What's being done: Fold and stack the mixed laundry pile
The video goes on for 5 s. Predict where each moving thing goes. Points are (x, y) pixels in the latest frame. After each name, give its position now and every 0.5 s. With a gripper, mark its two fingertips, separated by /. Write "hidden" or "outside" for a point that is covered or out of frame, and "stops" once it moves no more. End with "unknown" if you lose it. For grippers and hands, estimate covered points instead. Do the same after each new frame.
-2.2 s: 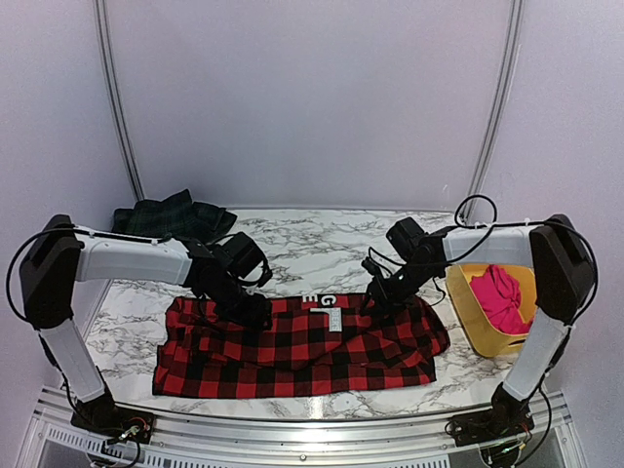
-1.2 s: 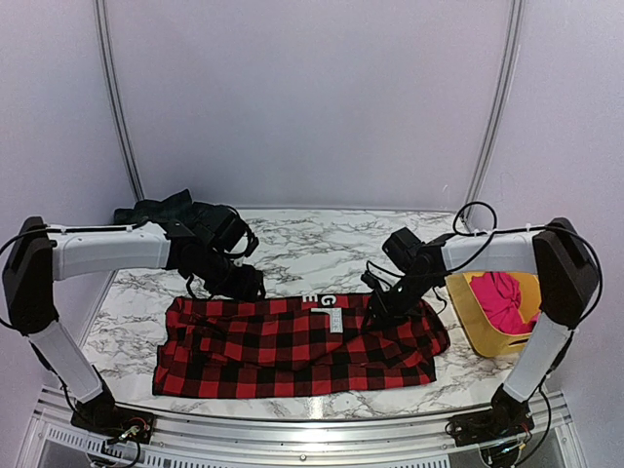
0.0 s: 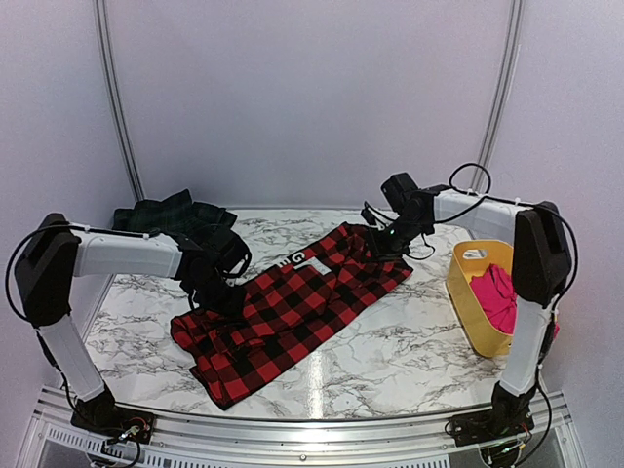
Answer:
red and black plaid shirt: (288, 314) (295, 317) (304, 320) (310, 315) (318, 302) (319, 299) (319, 299) (319, 299) (319, 299) (319, 302) (320, 305)
robot's left gripper: (224, 307)/(241, 313) (244, 332)/(253, 335) (266, 321)/(278, 323) (264, 323)/(274, 326) (283, 309)/(295, 310) (238, 211)/(277, 207) (238, 333)/(268, 328) (259, 373)/(278, 366) (269, 373)/(283, 366) (279, 371)/(279, 371) (285, 363)/(285, 363)
robot's right gripper: (361, 261)/(370, 261) (355, 274)/(363, 273) (345, 244)/(354, 243) (332, 302)/(340, 302) (340, 270)/(349, 271) (372, 157)/(402, 158) (388, 307)/(407, 313) (396, 363)/(412, 368) (376, 364)/(387, 367) (381, 366)/(381, 366) (387, 349)/(387, 349)

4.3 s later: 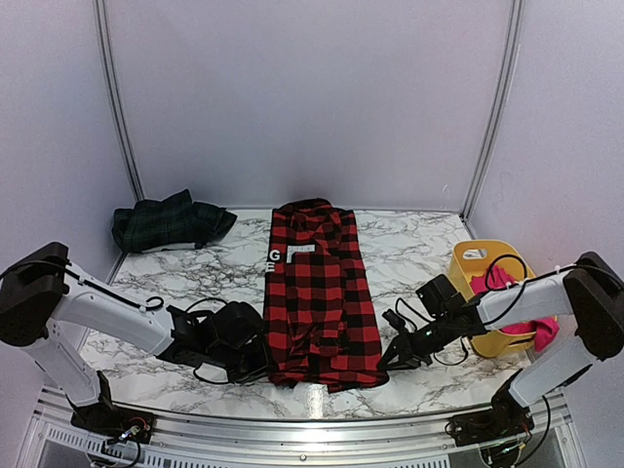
red and black plaid shirt: (319, 299) (320, 308) (318, 281) (315, 267) (313, 262) stops
robot's left gripper: (275, 371)/(278, 369) (288, 379)/(288, 379) (281, 300)/(281, 300) (280, 257)/(280, 257) (271, 265)/(282, 253) (241, 252)/(260, 229) (254, 279)/(268, 266) (269, 268)/(273, 264) (297, 229)/(297, 229) (295, 236)/(302, 226) (285, 227)/(305, 205)
robot's right gripper: (377, 367)/(379, 368) (390, 355)/(390, 355) (374, 288)/(374, 288) (355, 248)/(355, 248) (348, 241)/(357, 249) (348, 215)/(354, 219) (324, 262)/(328, 264) (317, 257)/(321, 259) (320, 257)/(328, 261) (349, 215)/(358, 220) (327, 240)/(338, 245)

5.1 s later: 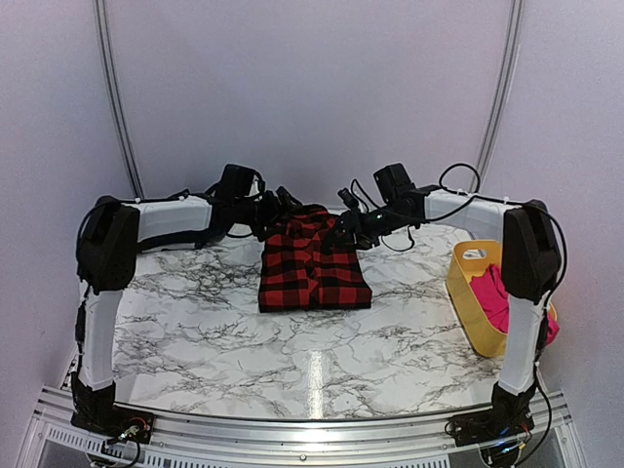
red and black plaid shirt: (313, 261) (313, 265) (313, 269) (313, 270) (314, 276) (318, 304) (317, 304) (314, 306) (314, 315) (303, 348) (301, 350)
robot's left gripper: (281, 229)/(301, 206) (305, 282)/(328, 263) (291, 310)/(311, 290) (293, 263)/(313, 241) (279, 289)/(300, 270) (260, 289)/(294, 300) (279, 334)/(291, 369) (295, 353)/(295, 353) (294, 354)/(294, 355) (289, 329)/(289, 330) (284, 339)/(284, 340)
robot's right gripper: (326, 240)/(336, 245) (323, 267)/(329, 276) (332, 303)/(339, 311) (321, 262)/(328, 270) (320, 285)/(326, 292) (326, 264)/(332, 268) (319, 289)/(319, 289) (310, 302)/(310, 302) (301, 298)/(304, 298) (288, 377)/(289, 377) (283, 305)/(288, 303)

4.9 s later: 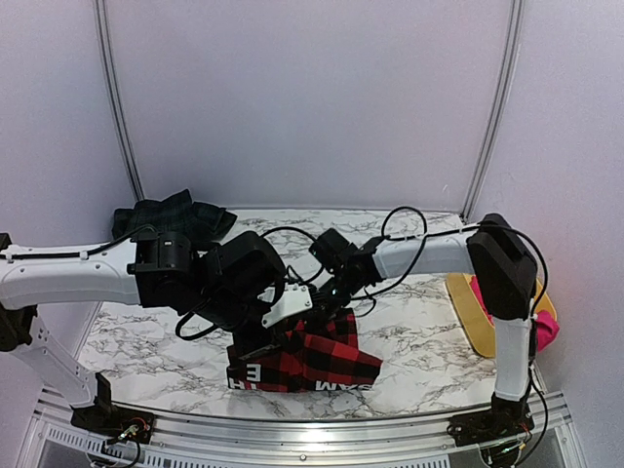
red and black plaid shirt: (301, 352) (300, 345) (300, 332) (296, 326) (293, 321) (293, 320) (295, 316) (297, 312) stops
robot's left gripper: (284, 338)/(285, 339) (280, 318)/(281, 319) (285, 293)/(285, 294) (261, 262)/(274, 277) (230, 271)/(249, 275) (246, 291)/(253, 289) (253, 285)/(253, 285) (236, 276)/(257, 267) (221, 194)/(242, 180) (277, 292)/(299, 277) (259, 267)/(279, 251)
robot's right gripper: (285, 338)/(289, 336) (291, 296)/(296, 296) (290, 301)/(296, 301) (343, 243)/(355, 247) (343, 269)/(354, 271) (335, 288)/(340, 289) (341, 285)/(341, 285) (340, 275)/(351, 275) (334, 219)/(347, 225) (307, 275)/(319, 288) (319, 263)/(329, 278)

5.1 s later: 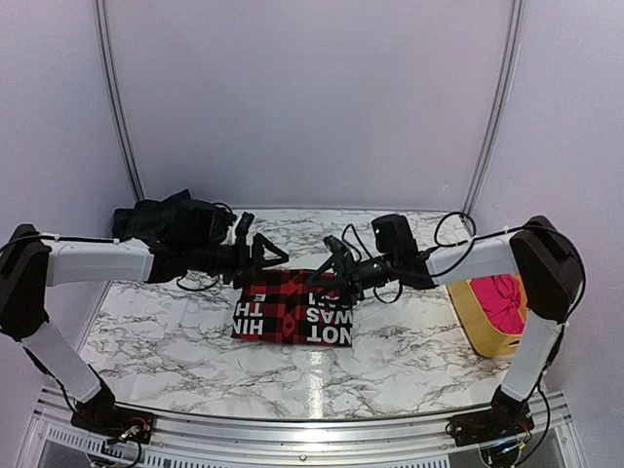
red and black plaid shirt: (294, 308) (294, 308) (294, 308) (294, 308) (298, 309) (306, 308) (308, 299) (335, 268) (326, 281) (304, 308) (302, 312)
robot's left gripper: (268, 276)/(287, 259) (257, 319)/(279, 305) (301, 299)/(316, 321) (330, 335)/(333, 350) (341, 340)/(341, 340) (342, 344)/(342, 344) (303, 288)/(326, 321) (236, 243)/(271, 254) (199, 246)/(234, 246) (189, 270)/(220, 259) (245, 322)/(278, 322)
robot's right gripper: (308, 282)/(317, 297) (323, 322)/(331, 336) (363, 291)/(372, 306) (370, 312)/(381, 329) (348, 308)/(363, 330) (330, 306)/(336, 321) (332, 295)/(332, 295) (379, 199)/(379, 199) (311, 309)/(312, 308) (266, 307)/(287, 278) (327, 301)/(340, 297)

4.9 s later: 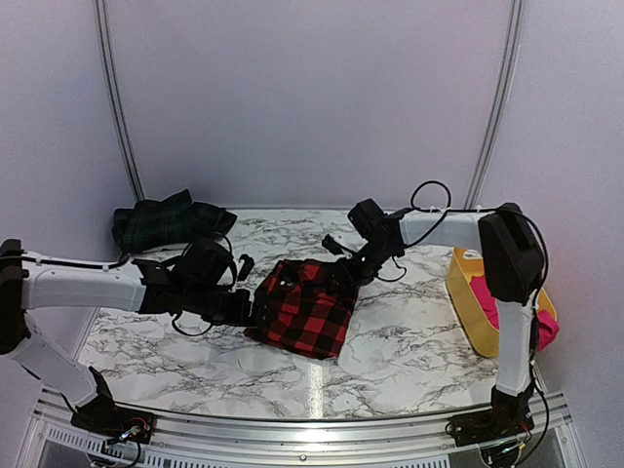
red and black plaid shirt: (304, 308) (291, 332) (291, 337) (291, 341) (291, 338) (291, 329) (292, 317) (293, 314) (293, 314) (293, 314) (297, 304)
robot's left gripper: (244, 316)/(276, 316) (224, 298)/(253, 292) (235, 297)/(249, 295) (236, 308)/(248, 306) (241, 307)/(241, 307) (236, 306)/(236, 306) (209, 276)/(241, 268) (184, 287)/(212, 266) (173, 300)/(198, 274) (172, 308)/(197, 282) (203, 315)/(222, 287)
robot's right gripper: (326, 291)/(340, 287) (316, 361)/(327, 356) (352, 318)/(361, 317) (352, 331)/(355, 331) (350, 318)/(350, 318) (351, 310)/(351, 310) (343, 264)/(359, 259) (265, 329)/(273, 313) (242, 363)/(247, 348) (247, 354)/(247, 354) (249, 301)/(249, 301)

